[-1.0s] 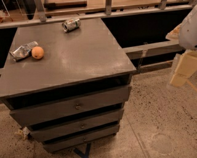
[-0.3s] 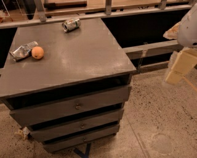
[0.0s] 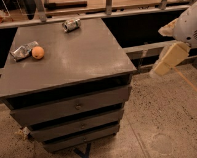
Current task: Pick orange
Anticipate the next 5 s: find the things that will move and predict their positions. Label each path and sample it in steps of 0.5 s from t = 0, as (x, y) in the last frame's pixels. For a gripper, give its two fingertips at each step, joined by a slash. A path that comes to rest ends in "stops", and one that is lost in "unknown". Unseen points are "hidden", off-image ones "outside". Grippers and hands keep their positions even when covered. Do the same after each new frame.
robot gripper: (152, 75)/(159, 31) (127, 59)/(141, 23) (115, 55)/(131, 22) (105, 61)/(121, 29) (87, 67)/(105, 36) (73, 70)/(92, 39) (63, 70)/(84, 40) (58, 70)/(80, 41) (51, 68)/(73, 40) (44, 66)/(65, 39) (37, 64)/(58, 38)

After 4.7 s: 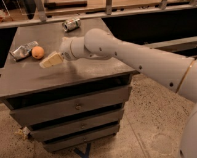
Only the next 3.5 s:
orange: (38, 53) (38, 53) (38, 53) (38, 53) (38, 53) (37, 52) (37, 47) (37, 36)
robot gripper: (41, 65)/(63, 39) (35, 63)/(56, 38) (29, 63)/(52, 39) (27, 62)/(47, 42) (30, 57)/(40, 46) (30, 55)/(39, 46) (29, 50)/(39, 41) (29, 40)/(40, 30)

